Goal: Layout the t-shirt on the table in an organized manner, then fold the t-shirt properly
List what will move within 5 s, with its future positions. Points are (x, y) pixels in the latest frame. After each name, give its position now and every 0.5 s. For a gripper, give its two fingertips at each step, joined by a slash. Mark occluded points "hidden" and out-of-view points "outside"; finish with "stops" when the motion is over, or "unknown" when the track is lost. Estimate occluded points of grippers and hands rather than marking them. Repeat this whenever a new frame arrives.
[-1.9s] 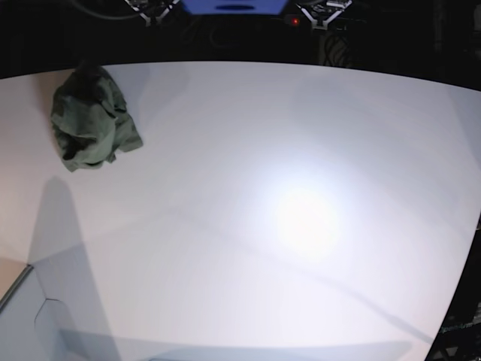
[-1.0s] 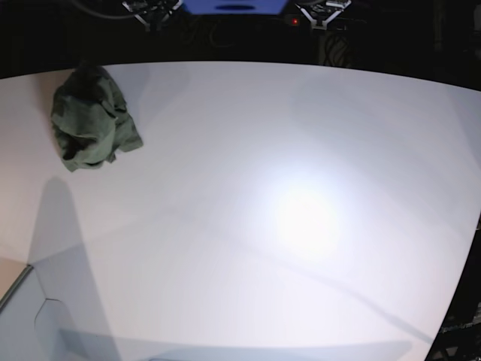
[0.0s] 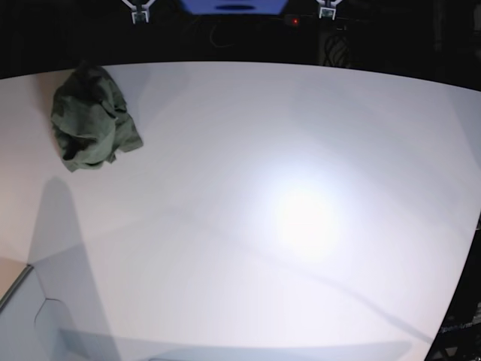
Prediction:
green t-shirt: (92, 120) (92, 120) (92, 120) (92, 120) (92, 120) (95, 145) (133, 227) (193, 275) (219, 261) (240, 252) (238, 252)
robot's left gripper: outside (329, 15)/(329, 15) (355, 41)/(355, 41) (368, 46)/(359, 46) (386, 64)/(359, 64) (393, 73)/(366, 73) (426, 86)/(398, 88) (443, 101)/(416, 104) (392, 139)/(362, 139) (323, 144)/(293, 137) (301, 176)/(273, 169)
robot's right gripper: outside (85, 33)/(84, 33) (67, 92)/(64, 92) (73, 119)/(48, 118) (65, 135)/(64, 135) (64, 231)/(62, 231) outside outside outside outside outside

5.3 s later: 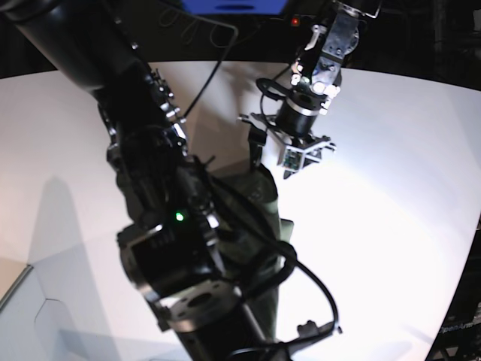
green t-shirt: (236, 252) (238, 252) (242, 252) (260, 247) (302, 230) (358, 235) (404, 241) (322, 240) (296, 234) (286, 230) (286, 230)
robot's left gripper: (281, 177)/(254, 168) (277, 177)/(251, 167) (262, 173)/(259, 172) (366, 224)/(364, 224) (443, 316)/(440, 316) outside outside (259, 352)/(255, 350) (208, 265)/(192, 256) (348, 210)/(332, 209) (403, 181)/(388, 183)
robot's right gripper: outside outside outside outside outside (106, 319)/(104, 318) (89, 306)/(88, 306) (65, 281)/(63, 281) (75, 267)/(54, 261) (142, 258)/(117, 258) (210, 228)/(191, 239)

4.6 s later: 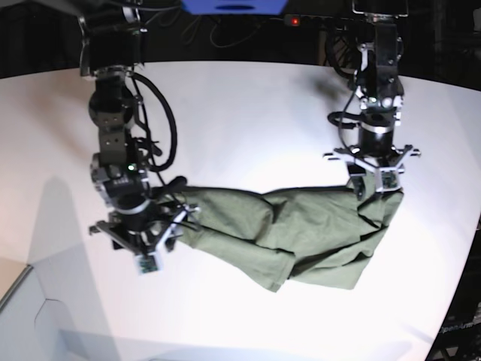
green t-shirt: (286, 230) (286, 230) (285, 230) (284, 230) (257, 236) (216, 244) (210, 243) (207, 240) (204, 231) (201, 224) (196, 221)
robot's left gripper: (371, 200)/(355, 201) (406, 177)/(391, 179) (408, 172)/(393, 175) (408, 172)/(393, 174) (414, 171)/(399, 173) (415, 175)/(399, 177) (416, 178)/(384, 183) (418, 177)/(386, 182) (415, 169)/(384, 174) (368, 205)/(335, 205) (320, 210)/(290, 206)
robot's right gripper: (167, 251)/(143, 254) (211, 232)/(192, 242) (211, 230)/(198, 237) (207, 241)/(199, 245) (172, 268)/(171, 269) (119, 284)/(109, 280) (154, 268)/(125, 265) (154, 243)/(132, 241) (133, 240)/(130, 239) (137, 217)/(134, 217) (135, 215)/(114, 214)

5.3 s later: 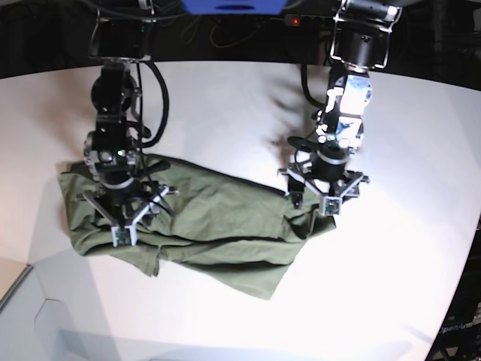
green t-shirt: (194, 219) (203, 210) (215, 193) (215, 190) (215, 190) (215, 190) (215, 188) (215, 185) stops
robot's left gripper: (326, 210)/(297, 208) (374, 219)/(346, 221) (404, 235)/(376, 238) (404, 233)/(374, 234) (418, 226)/(389, 229) (418, 224)/(389, 227) (442, 234)/(412, 241) (331, 254)/(301, 248) (313, 235)/(304, 233) (330, 232)/(296, 236) (317, 238)/(284, 246)
robot's right gripper: (147, 224)/(125, 225) (179, 202)/(159, 206) (199, 147)/(179, 157) (194, 175)/(174, 186) (191, 171)/(171, 181) (182, 168)/(181, 168) (186, 154)/(185, 155) (192, 117)/(191, 117) stops

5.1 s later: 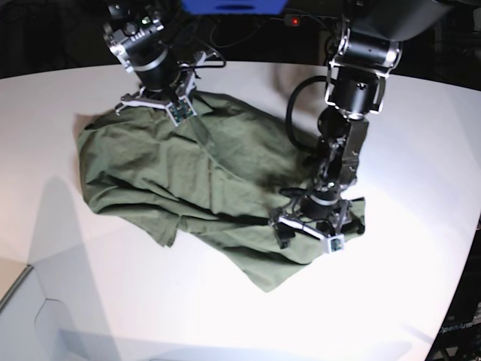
green t-shirt: (215, 184) (218, 188) (227, 198) (221, 206) stops
robot's left gripper: (315, 240)/(282, 247) (291, 261)/(284, 263) (319, 347)/(318, 347) outside (323, 332)/(295, 339) (310, 235)/(277, 228) (292, 211)/(270, 189) (284, 208)/(267, 185) (275, 201)/(260, 177) (273, 197)/(263, 181) (282, 202)/(280, 200)
robot's right gripper: (189, 116)/(188, 117) (189, 114)/(188, 115) (165, 123)/(164, 123) (125, 134)/(123, 134) (119, 135)/(117, 135) (138, 146)/(136, 147) (144, 144)/(143, 145) stops

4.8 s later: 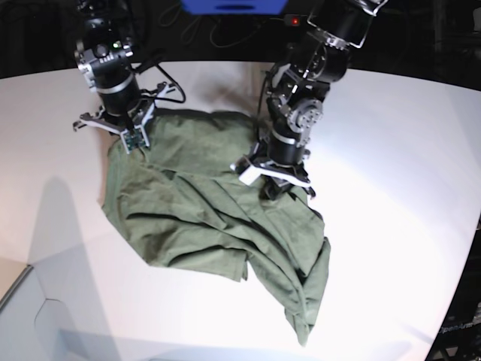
green t-shirt: (218, 205) (218, 205) (224, 203) (259, 189) (255, 190) (253, 179) (254, 178) (255, 178) (260, 176) (267, 171) (267, 171)
robot's left gripper: (275, 197)/(273, 194) (281, 208)/(280, 207) (362, 232)/(361, 232) (448, 181)/(446, 181) (445, 143)/(444, 143) (424, 138)/(423, 138) (431, 136)/(416, 132) (447, 171)/(417, 172) (371, 159)/(342, 153) (391, 148)/(362, 144) (391, 148)/(362, 144)
robot's right gripper: (143, 144)/(141, 145) (143, 145)/(141, 145) (132, 150)/(131, 151) (128, 171)/(126, 172) (81, 190)/(79, 190) (113, 151)/(102, 156) (86, 177)/(64, 183) (150, 227)/(131, 238) (168, 249)/(148, 260) (171, 242)/(150, 251) (164, 234)/(163, 235)

